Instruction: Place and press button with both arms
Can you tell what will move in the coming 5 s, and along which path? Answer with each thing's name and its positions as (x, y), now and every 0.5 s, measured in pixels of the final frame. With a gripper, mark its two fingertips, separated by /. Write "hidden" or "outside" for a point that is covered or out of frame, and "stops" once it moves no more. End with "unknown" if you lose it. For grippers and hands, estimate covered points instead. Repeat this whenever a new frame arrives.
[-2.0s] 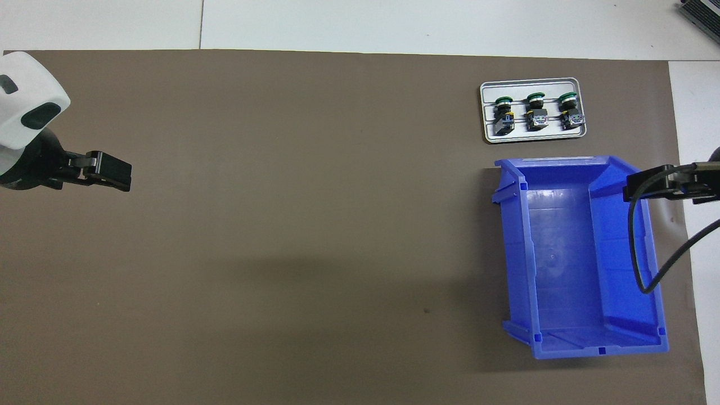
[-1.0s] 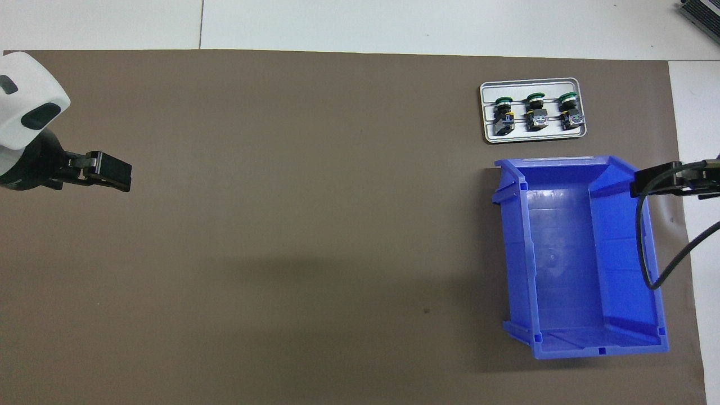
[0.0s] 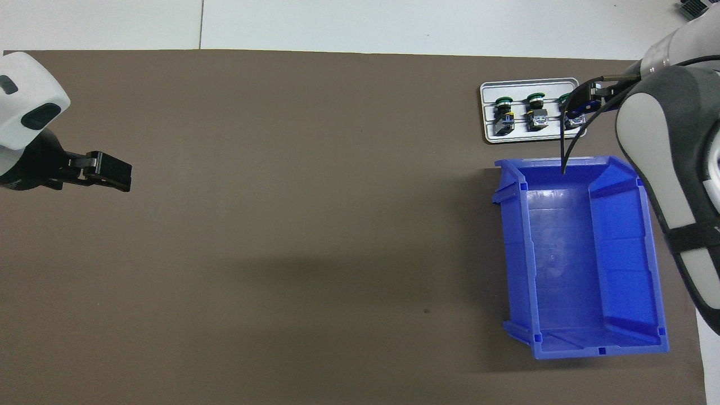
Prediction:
green push button: (537, 111) (537, 111) (537, 111) (537, 111) (537, 111) (542, 108) (518, 100) (444, 108) hidden hidden hidden
robot's left gripper: (123, 183)/(59, 182) (123, 183)/(59, 182) (123, 183)/(59, 182) (123, 183)/(59, 182) (123, 183)/(59, 182) (123, 183)/(59, 182) (123, 183)/(59, 182) (123, 183)/(59, 182) (125, 183)/(61, 182) (129, 192)/(69, 179) (139, 198)/(101, 158)
robot's right gripper: (620, 113)/(572, 113) (591, 92)/(549, 94) (560, 93)/(524, 94) (558, 96)/(523, 98) (549, 105)/(519, 106) (543, 99)/(530, 99) (529, 87)/(515, 83) (432, 117)/(424, 104) (360, 163)/(357, 149) (330, 193)/(328, 179) (328, 206)/(327, 192)

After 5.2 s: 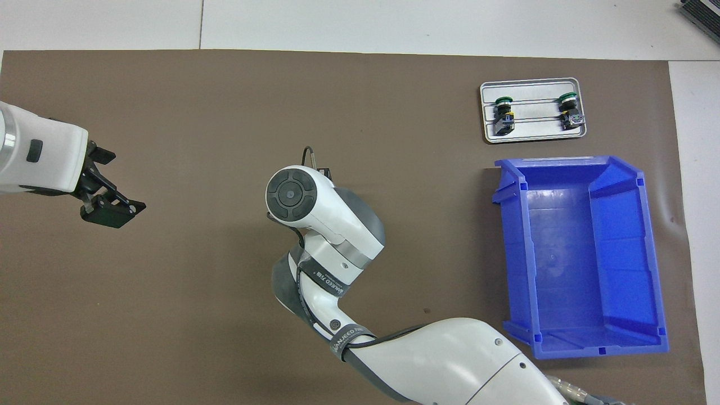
robot's left gripper: (137, 206)/(108, 159) (158, 205)/(137, 154) (239, 199)/(221, 151) (310, 213)/(297, 170) (340, 216)/(326, 178) (340, 221)/(329, 184) (340, 231)/(329, 194) (339, 225)/(330, 191) (336, 218)/(331, 197) (334, 213)/(330, 200) (331, 208)/(326, 196)
robot's right gripper: (330, 211)/(330, 197) (328, 223)/(327, 194) (359, 202)/(352, 158) (440, 187)/(417, 144) (532, 188)/(494, 151) (608, 172)/(555, 153) (642, 186)/(582, 179) (649, 189)/(589, 184) (645, 194)/(585, 190) stops

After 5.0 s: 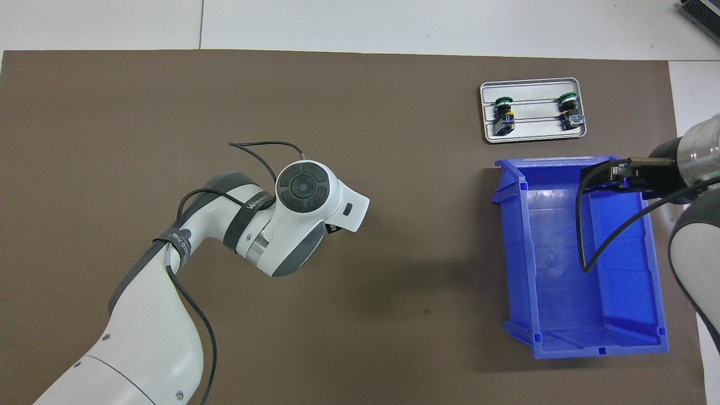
green push button: hidden hidden (236, 151) (225, 172) (244, 195) (270, 211) (284, 226) (287, 239) (287, 252) (281, 263) (276, 270)
robot's left gripper: (330, 208)/(326, 195) (305, 180)/(298, 168) (249, 159)/(242, 147) (231, 175)/(226, 163) (246, 199)/(242, 188) (288, 222)/(283, 210) (292, 229)/(287, 217) (297, 244)/(293, 231) (296, 258)/(294, 244) (289, 268)/(287, 254) (283, 273)/(281, 259)

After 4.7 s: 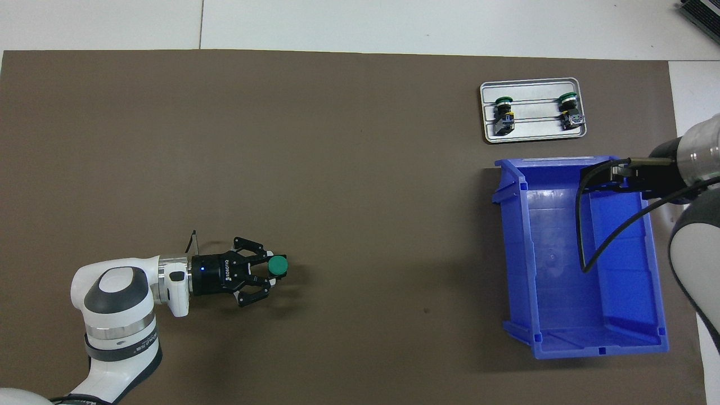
green push button: (278, 266) (274, 273) (273, 275) (271, 276) (270, 277) (270, 277) (270, 277) (269, 276) (271, 279) stops
robot's left gripper: (286, 270)/(284, 256) (282, 279)/(281, 264) (282, 279)/(280, 265) (279, 281)/(277, 266) (279, 281)/(277, 266) (279, 281)/(277, 267) (279, 283)/(276, 266) (278, 287)/(275, 264) (280, 293)/(277, 268) (280, 298)/(277, 268) (272, 296)/(267, 262)

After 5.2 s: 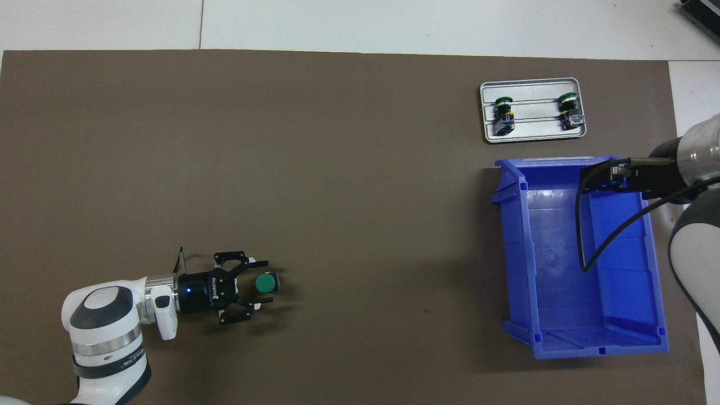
robot's left gripper: (271, 295)/(266, 262) (257, 275)/(250, 242) (221, 235)/(216, 202) (163, 210)/(152, 180) (119, 222)/(79, 202) (90, 203)/(28, 196) (110, 151)/(52, 151) (122, 143)/(65, 143) (95, 141)/(31, 144) (107, 169)/(51, 172) (182, 219)/(179, 219)

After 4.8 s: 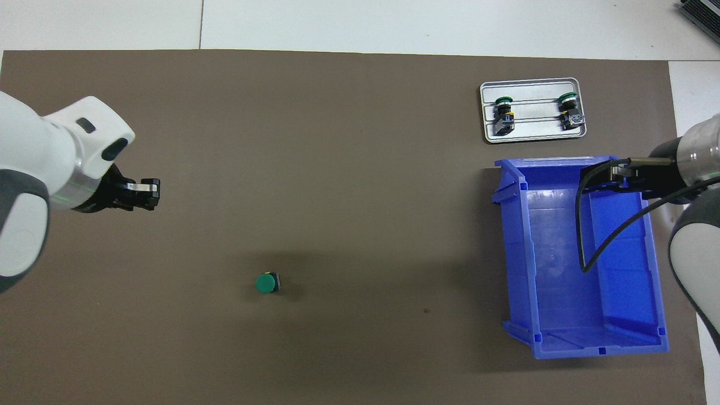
robot's left gripper: (149, 201)/(126, 202) (242, 233)/(241, 233) (269, 266)/(269, 266) (269, 273)/(268, 273) (265, 281)/(264, 281) (265, 281)/(265, 281) (261, 276)/(261, 276) (173, 229)/(170, 229) (111, 184)/(66, 183) (117, 164)/(56, 162) (135, 144)/(78, 143)
robot's right gripper: (642, 192)/(583, 187) (642, 192)/(583, 187) (642, 192)/(583, 187) (642, 192)/(583, 187) (643, 192)/(584, 187) (643, 192)/(584, 187) (639, 192)/(580, 187) (611, 194)/(552, 192) (508, 207)/(450, 206) (393, 228)/(341, 228) (331, 254)/(284, 257)

